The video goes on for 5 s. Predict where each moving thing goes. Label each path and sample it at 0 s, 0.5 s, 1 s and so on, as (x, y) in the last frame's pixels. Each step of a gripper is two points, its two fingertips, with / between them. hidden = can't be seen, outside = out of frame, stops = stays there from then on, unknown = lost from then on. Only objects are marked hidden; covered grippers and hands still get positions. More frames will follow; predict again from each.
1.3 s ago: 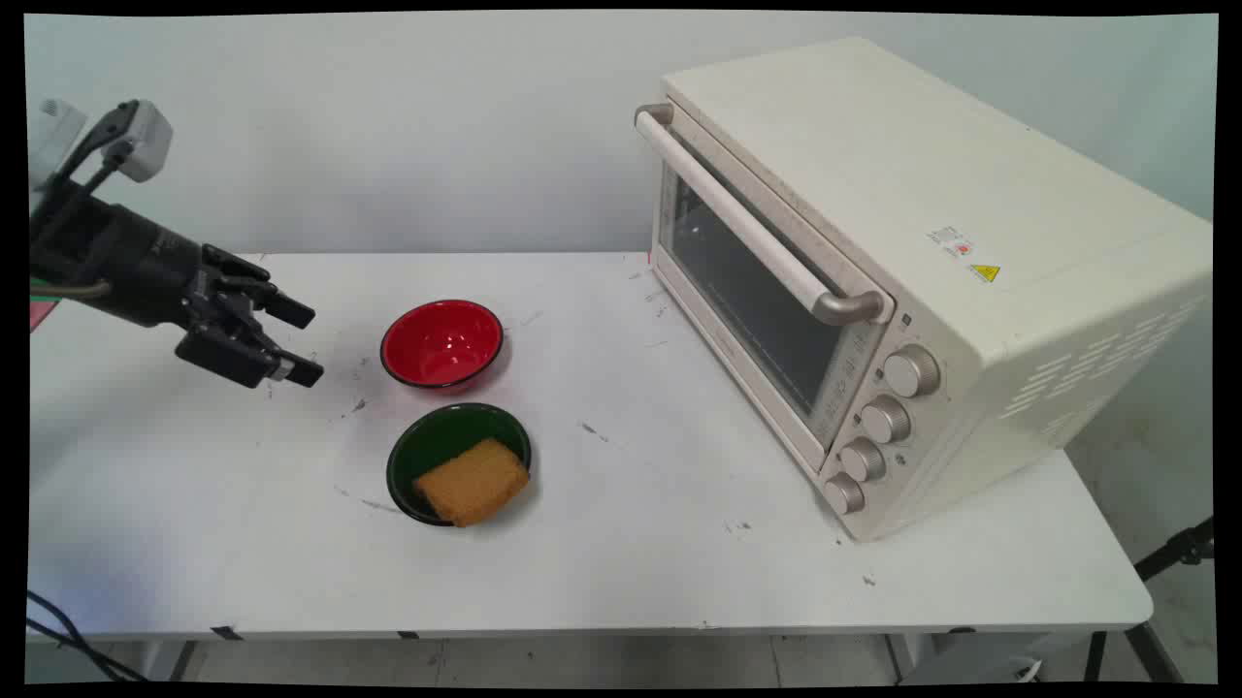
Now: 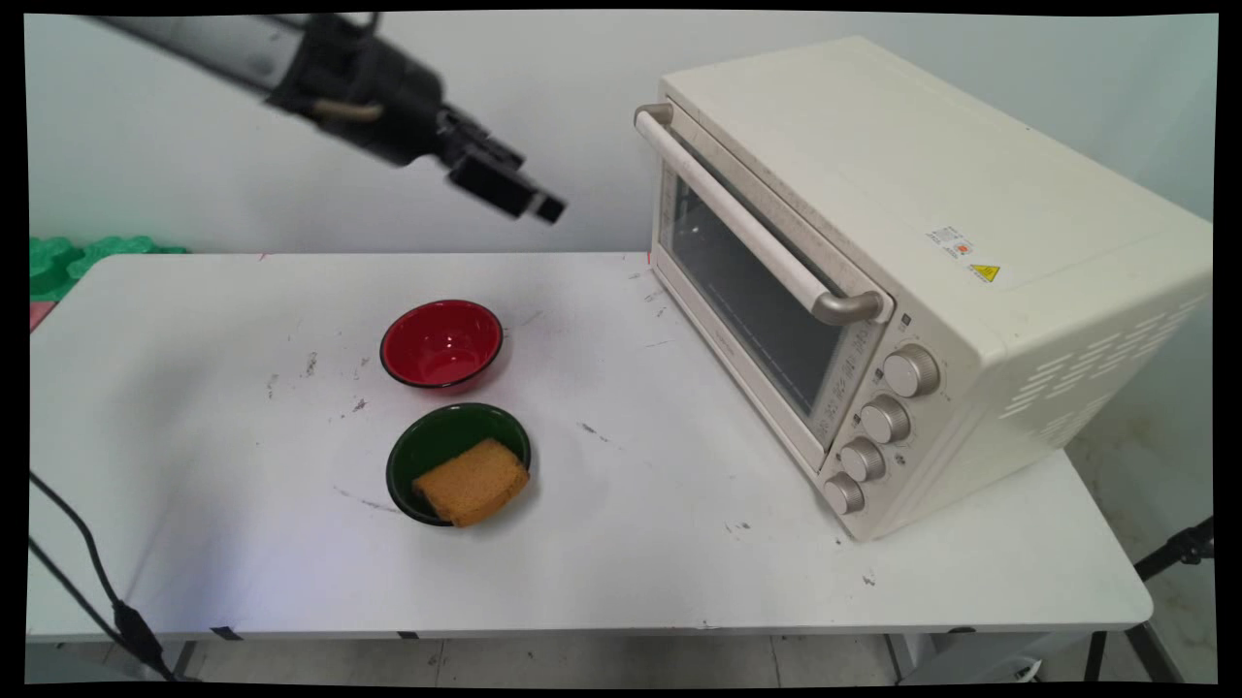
oven door with handle: (751, 275) (751, 275) (751, 275) (751, 275) (751, 275) (751, 275) (749, 277) (732, 287) (708, 299) (685, 312) (670, 325)
black robot gripper: (559, 211)/(543, 200) (654, 167)/(636, 156) (712, 158)/(697, 146) (728, 162)/(714, 150) (736, 170)/(723, 156) (739, 183)/(725, 168) (738, 196)/(724, 180) (707, 214)/(694, 198) (663, 241)/(652, 224) (618, 269)/(609, 251) (590, 290)/(582, 271)

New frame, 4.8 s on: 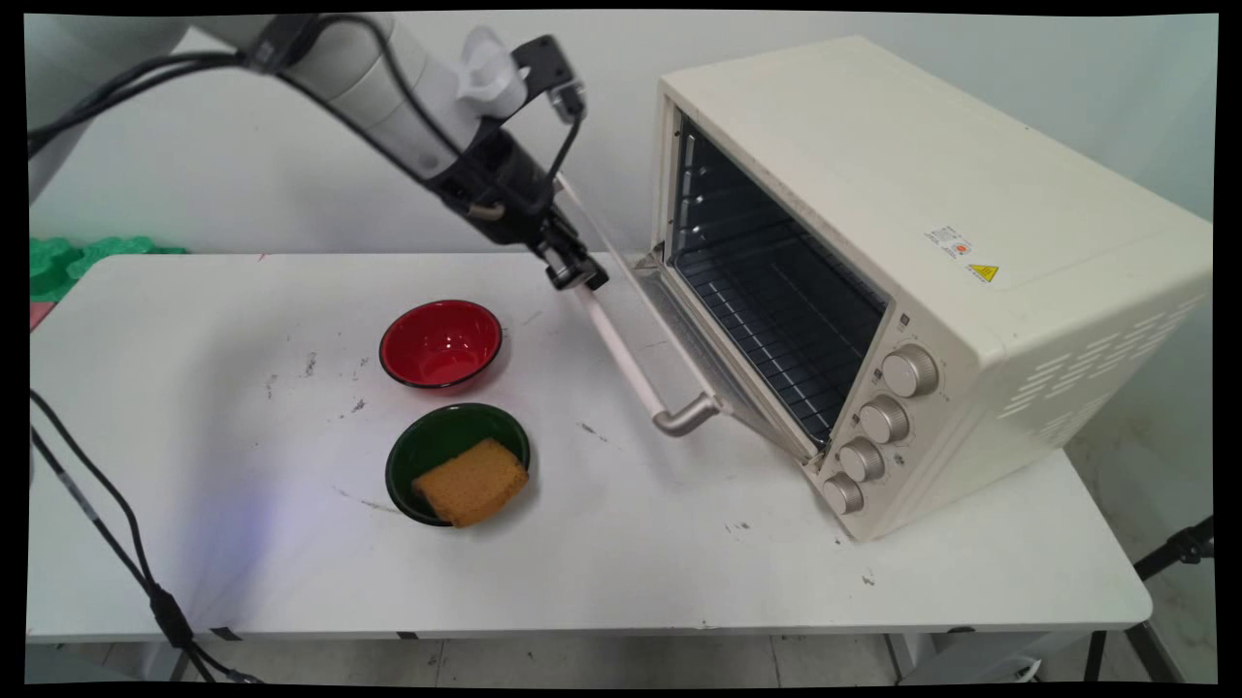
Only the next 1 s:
oven door with handle: (675, 320) (663, 332) (654, 343)
black robot gripper: (600, 283)/(590, 264) (577, 300)/(569, 282) (559, 316)/(551, 297)

